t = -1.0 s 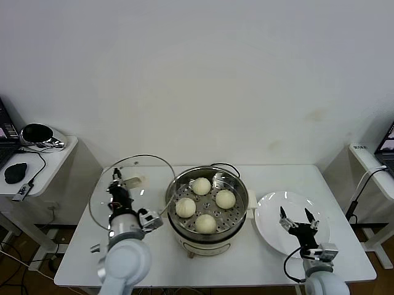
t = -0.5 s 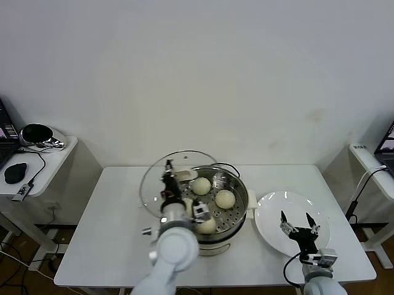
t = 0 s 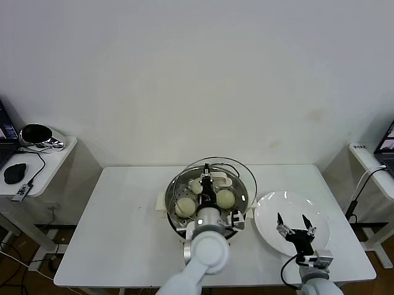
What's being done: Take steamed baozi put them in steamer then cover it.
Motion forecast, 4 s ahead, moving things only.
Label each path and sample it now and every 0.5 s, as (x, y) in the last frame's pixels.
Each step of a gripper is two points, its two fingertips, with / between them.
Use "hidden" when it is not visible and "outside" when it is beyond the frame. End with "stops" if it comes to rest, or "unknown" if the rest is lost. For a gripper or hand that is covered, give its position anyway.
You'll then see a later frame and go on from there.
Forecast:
glass lid with cream handle: (215, 190) (210, 194) (207, 197) stops
robot's left gripper: (209, 162)/(209, 164) (206, 167)/(206, 168) (203, 170)/(203, 172) (202, 172)/(202, 174) (203, 171)/(204, 178) (205, 170)/(209, 188) (186, 166)/(197, 186) (125, 184)/(152, 196) (116, 232)/(143, 240)
robot's right gripper: (302, 215)/(279, 213) (300, 216)/(277, 214) (298, 217)/(275, 214) (297, 217)/(274, 214) (297, 217)/(274, 215) (298, 218)/(275, 215) (296, 220)/(272, 219) (293, 226)/(269, 228) (294, 240)/(270, 242)

